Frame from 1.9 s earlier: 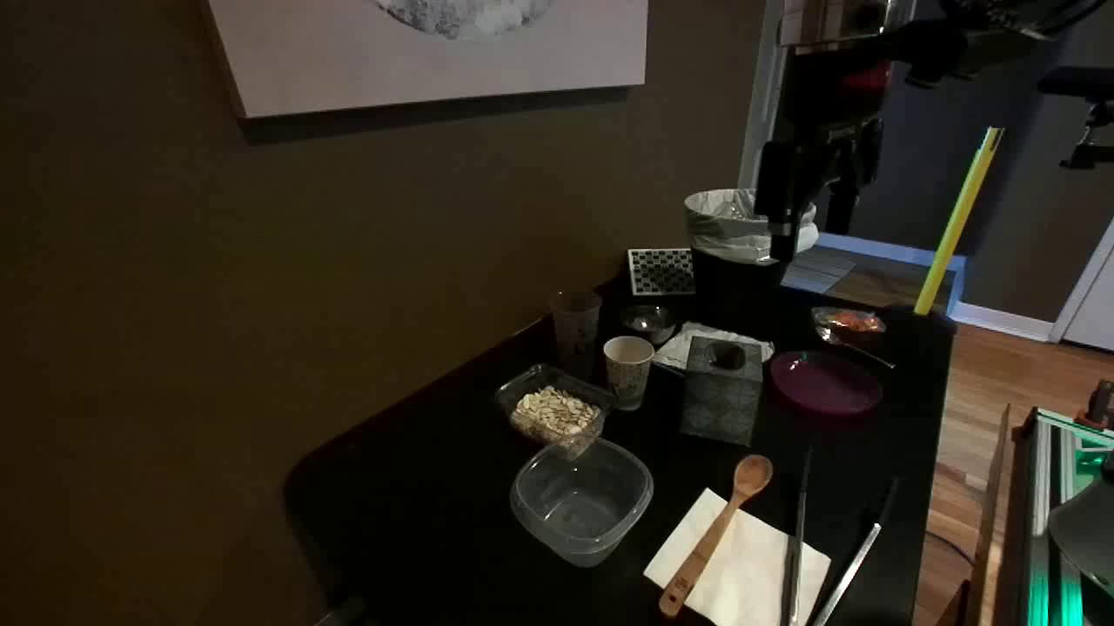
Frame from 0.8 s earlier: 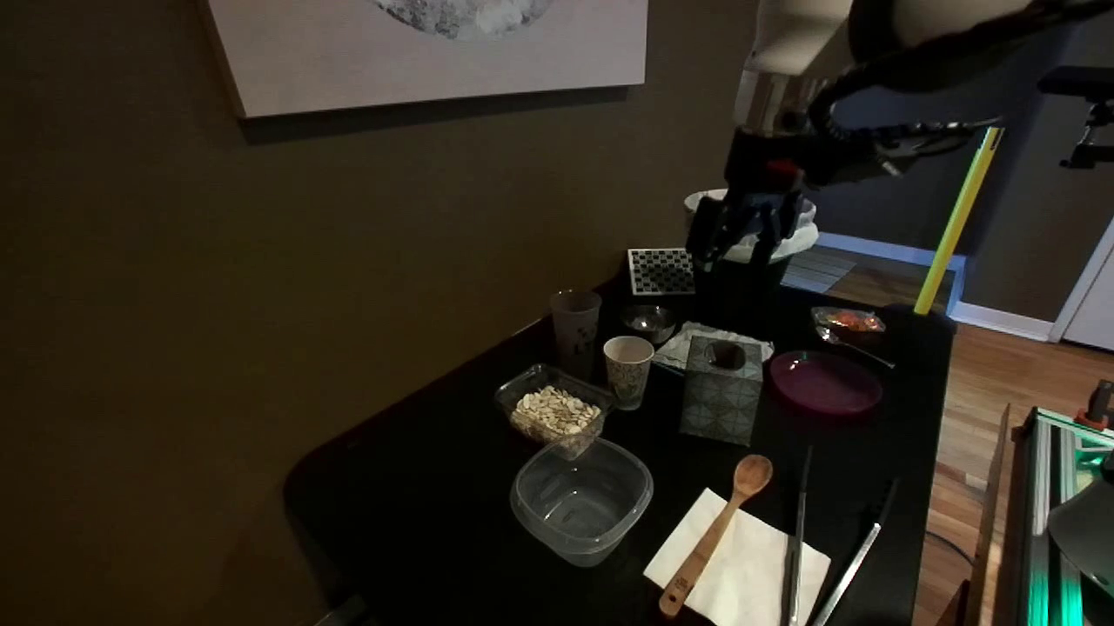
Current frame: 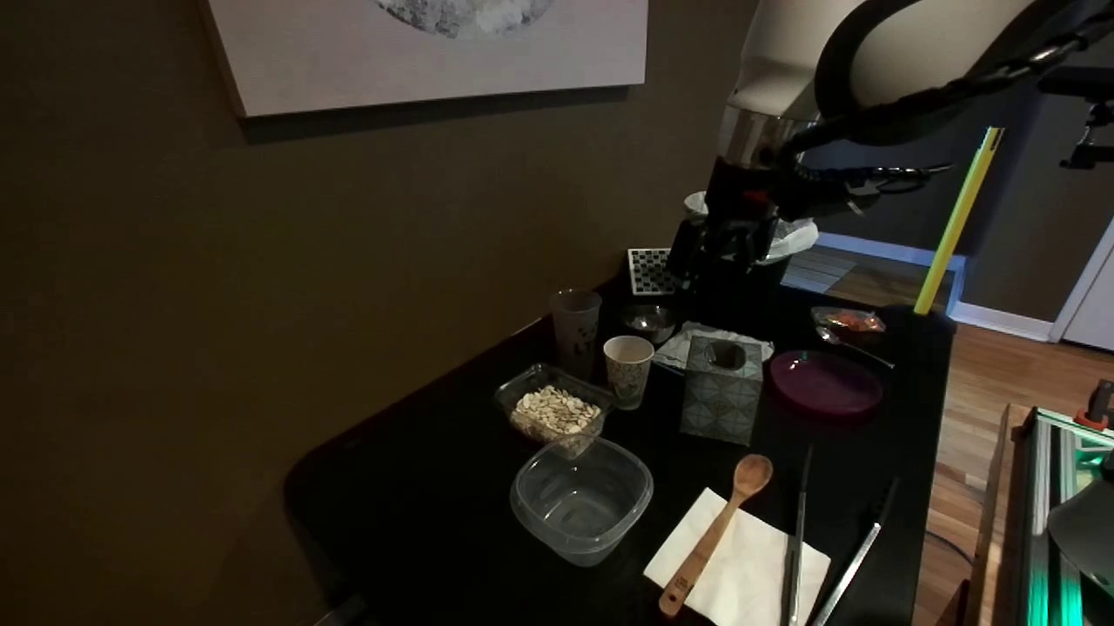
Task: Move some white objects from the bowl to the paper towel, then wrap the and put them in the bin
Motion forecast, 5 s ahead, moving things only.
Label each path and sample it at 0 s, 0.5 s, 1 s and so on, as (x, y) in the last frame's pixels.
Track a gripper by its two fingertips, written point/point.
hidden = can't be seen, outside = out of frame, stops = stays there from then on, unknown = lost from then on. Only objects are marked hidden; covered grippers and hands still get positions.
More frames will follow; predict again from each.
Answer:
gripper: (728, 291)/(682, 304) (676, 305)/(644, 325) (627, 357)/(605, 385) (599, 364)/(576, 392) (565, 384)/(544, 406) (553, 393)/(547, 399) (561, 407)/(553, 416) (564, 412)/(555, 422) (560, 418)/(560, 418) (556, 413)/(556, 413) (549, 386)/(549, 386)

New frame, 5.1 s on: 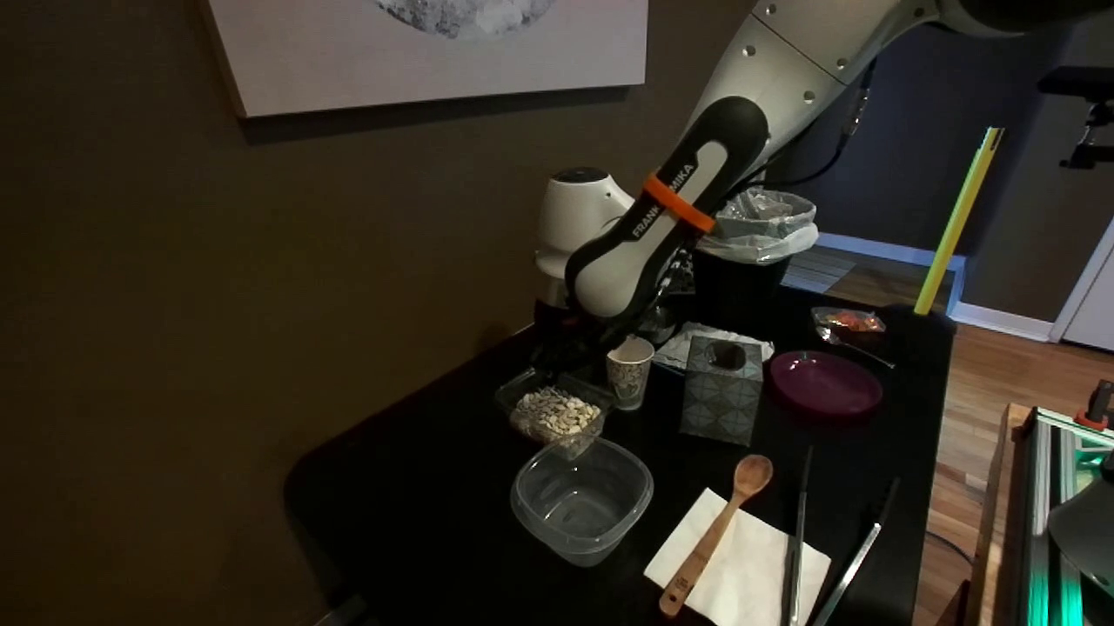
gripper: (550, 382)/(550, 383) (595, 314)/(595, 314) (692, 270)/(692, 270) (745, 299)/(745, 300) (743, 311)/(743, 311) (740, 318)/(739, 319) (736, 311)/(736, 311) (724, 322)/(724, 322) (727, 322)/(710, 326) (727, 317)/(703, 323) (708, 304)/(682, 311)

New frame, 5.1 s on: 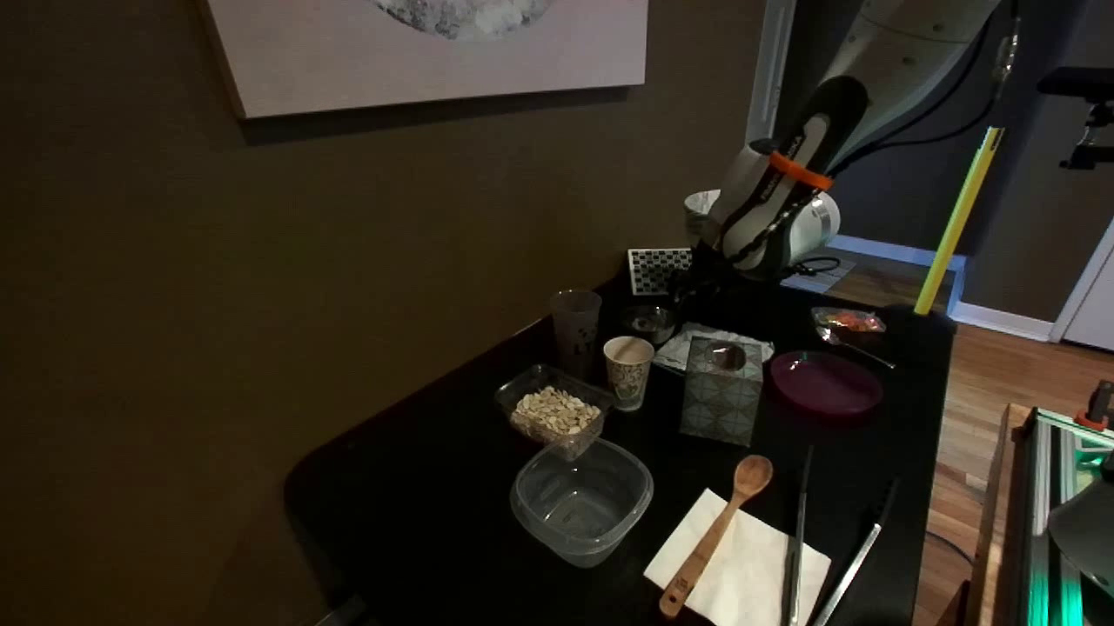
gripper: (703, 300)/(675, 307) (663, 286)/(627, 295) (659, 320)/(619, 330) (641, 358)/(597, 369) (611, 378)/(565, 389) (588, 392)/(542, 402) (572, 403)/(538, 411) (559, 406)/(551, 408) (553, 398)/(550, 398) (544, 364)/(541, 365) (591, 319)/(588, 319)

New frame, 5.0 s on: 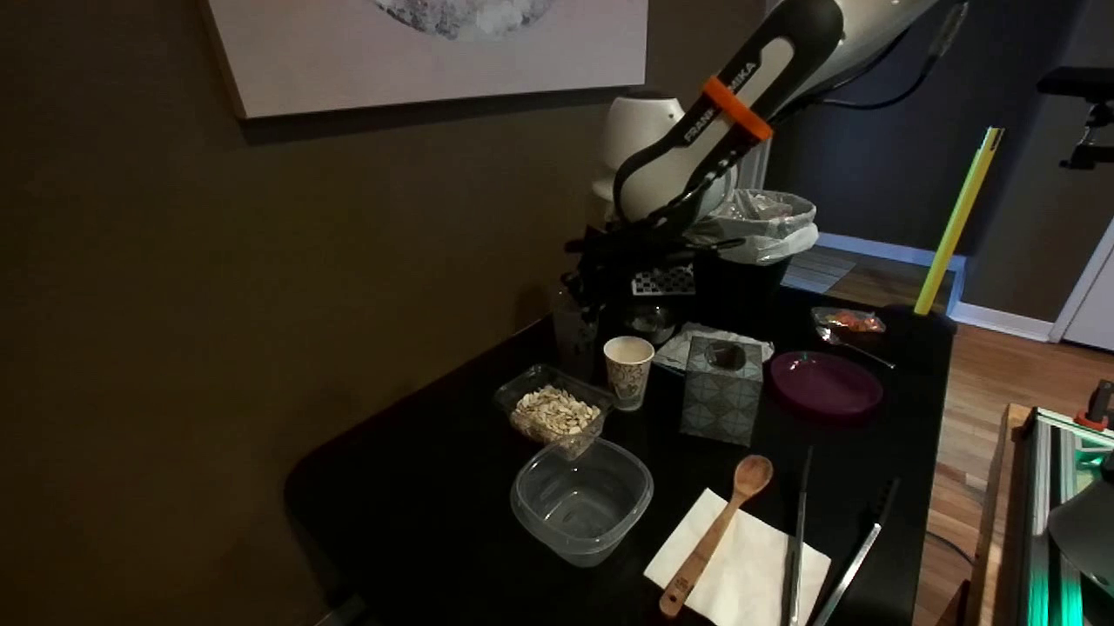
gripper: (591, 319)/(588, 319) (657, 295)/(655, 296) (708, 297)/(706, 298) (736, 320)/(734, 321) (742, 336)/(740, 337) (732, 338)/(729, 340) (735, 332)/(715, 341) (758, 317)/(726, 331) (788, 326)/(754, 339) (797, 330)/(761, 342) (790, 336)/(754, 346)

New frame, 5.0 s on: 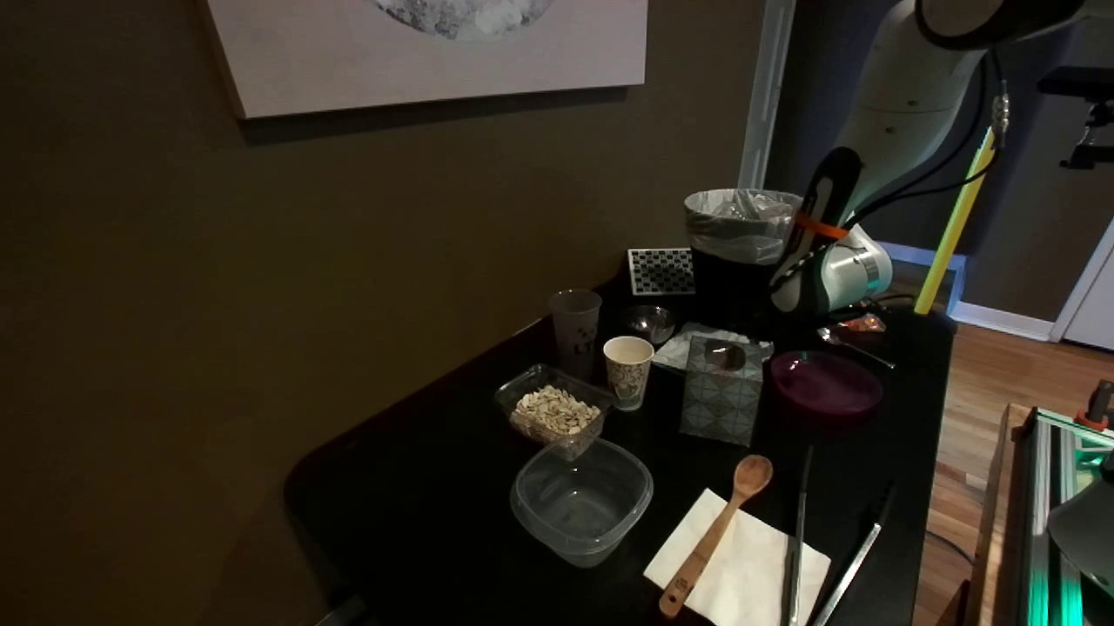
white paper towel: (712, 351) (713, 350) (713, 349) (705, 347) (697, 345) (689, 351) stops
gripper: (790, 336)/(754, 346) (782, 341)/(752, 350) (764, 340)/(755, 343) (747, 332)/(747, 333) (727, 319)/(726, 319) (700, 336)/(700, 336) (688, 351)/(688, 351) (686, 348)/(676, 352) (695, 343)/(668, 353) (703, 346)/(675, 357) (706, 356)/(684, 364)

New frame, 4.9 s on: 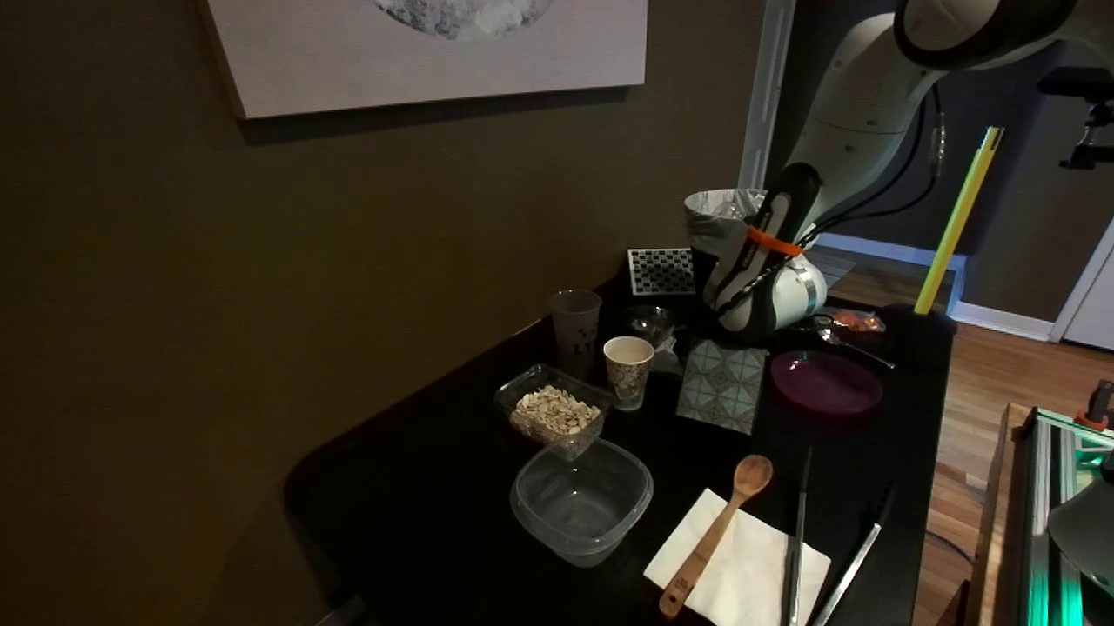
white paper towel: (684, 356) (688, 355) (691, 352) (694, 339) (697, 306) (710, 250) (727, 188) (749, 172) (746, 190) (737, 202) (737, 200)
patterned tissue box: (722, 384) (714, 400) (707, 414) stops
gripper: (707, 355)/(682, 365) (700, 354)/(693, 357) (699, 348)/(696, 350) (699, 332)/(696, 334) (702, 305)/(699, 306) (714, 250)/(711, 251) (728, 178)/(725, 179) (767, 157)/(763, 159) (764, 180)/(760, 181) (748, 188)/(732, 192) (753, 170)/(717, 178)

